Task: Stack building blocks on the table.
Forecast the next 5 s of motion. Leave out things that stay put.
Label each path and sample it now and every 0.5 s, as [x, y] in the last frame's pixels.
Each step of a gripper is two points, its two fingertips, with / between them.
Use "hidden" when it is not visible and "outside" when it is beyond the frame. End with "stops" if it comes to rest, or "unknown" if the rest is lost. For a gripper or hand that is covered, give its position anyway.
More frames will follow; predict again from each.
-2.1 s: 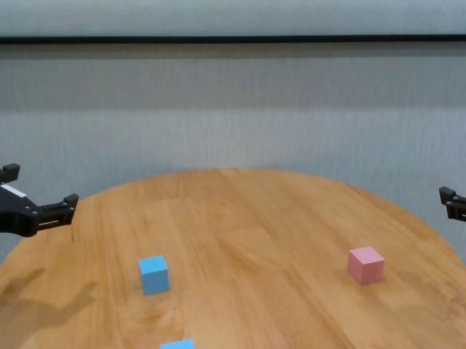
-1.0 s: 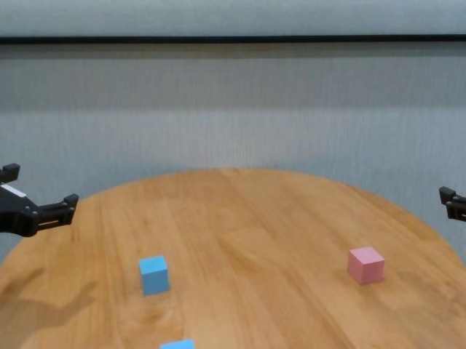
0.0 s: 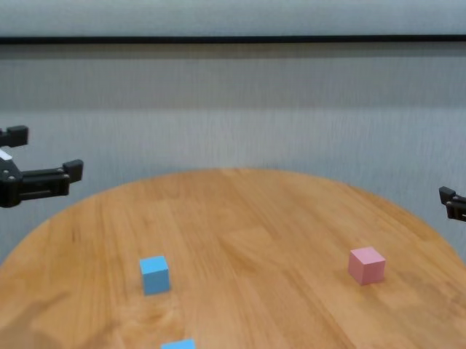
robot's left gripper: [34, 126]/[84, 158] [80, 138]/[123, 176] [139, 179]/[175, 226] [169, 213]/[200, 269] [178, 238]/[206, 298] [184, 265]/[208, 331] [189, 281]/outside [192, 289]/outside [193, 296]/outside [193, 298]/outside [192, 301]/outside

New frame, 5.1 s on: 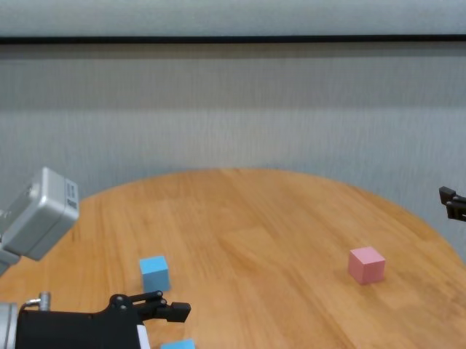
blue cube: [179, 348] [179, 348] [179, 348] [179, 348] [179, 348] [179, 348] [180, 348] [181, 348] [212, 282] [243, 227] [258, 228]
robot's left gripper: [192, 302]/outside [190, 307]/outside [189, 310]/outside [189, 312]/outside [189, 316]/outside [189, 319]/outside [190, 324]/outside [197, 318]/[207, 345] [220, 257]/[232, 279] [245, 200]/[259, 218] [260, 200]/[275, 216]

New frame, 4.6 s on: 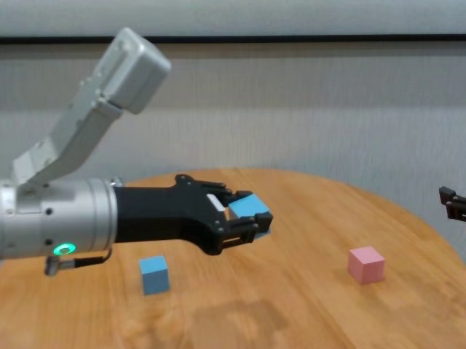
blue cube: [250, 217] [260, 230] [270, 243] [280, 252] [278, 254] [275, 257] [271, 261] [266, 265] [266, 268] stops
robot's left gripper: [249, 196]/[264, 213] [262, 204]/[276, 220] [269, 221]/[284, 238] [280, 226]/[294, 243] [281, 229]/[295, 244] [275, 234]/[289, 249] [272, 238]/[286, 253] [268, 240]/[281, 255] [264, 236]/[282, 255] [251, 213]/[280, 243] [216, 175]/[252, 212]

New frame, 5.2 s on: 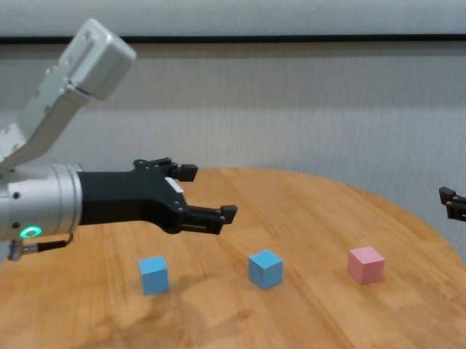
robot's left gripper: [202, 168]/[238, 205] [188, 168]/[224, 205] stops
robot's right gripper: [439, 190]/outside [434, 188]/outside [400, 191]/[453, 169] [369, 201]/[423, 188] [359, 210]/[413, 205] [349, 222]/[402, 217] [343, 235]/[397, 230] [339, 246]/[393, 239] [336, 254]/[389, 247] [334, 260]/[386, 253] [333, 263]/[385, 255]

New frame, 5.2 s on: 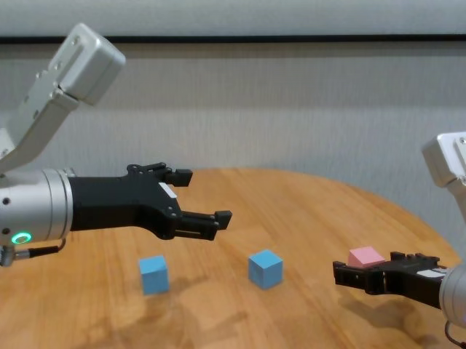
pink cube: [366, 265] [366, 265] [366, 265] [366, 265] [366, 265] [364, 259] [362, 252] [345, 239] [307, 217] [273, 203] [266, 218]
robot's right gripper: [332, 263]/[384, 255] [329, 262]/[381, 255] [329, 263]/[380, 255] [329, 264]/[380, 256] [331, 263]/[378, 255] [337, 261]/[371, 256] [343, 256]/[364, 252] [327, 221]/[345, 218] [285, 194]/[302, 191] [256, 200]/[273, 196] [248, 216]/[265, 211]

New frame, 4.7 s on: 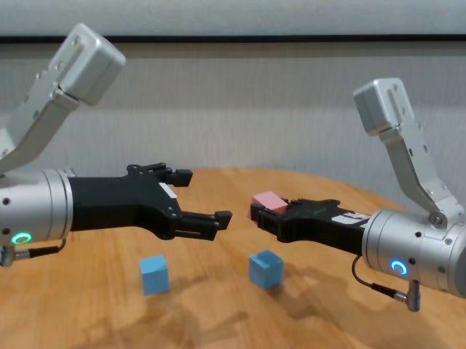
pink cube: [268, 210] [264, 223] [267, 232] [267, 239] [271, 242] [270, 243] [268, 242] [266, 242] [265, 243] [265, 244] [266, 247]
robot's right gripper: [251, 206]/[268, 202] [248, 222]/[265, 216] [249, 231]/[266, 225] [250, 238]/[266, 232] [253, 241]/[269, 235] [253, 242]/[269, 235] [250, 241]/[267, 235] [249, 241]/[265, 235] [248, 241]/[264, 235] [247, 243]/[264, 236] [244, 240]/[270, 229]

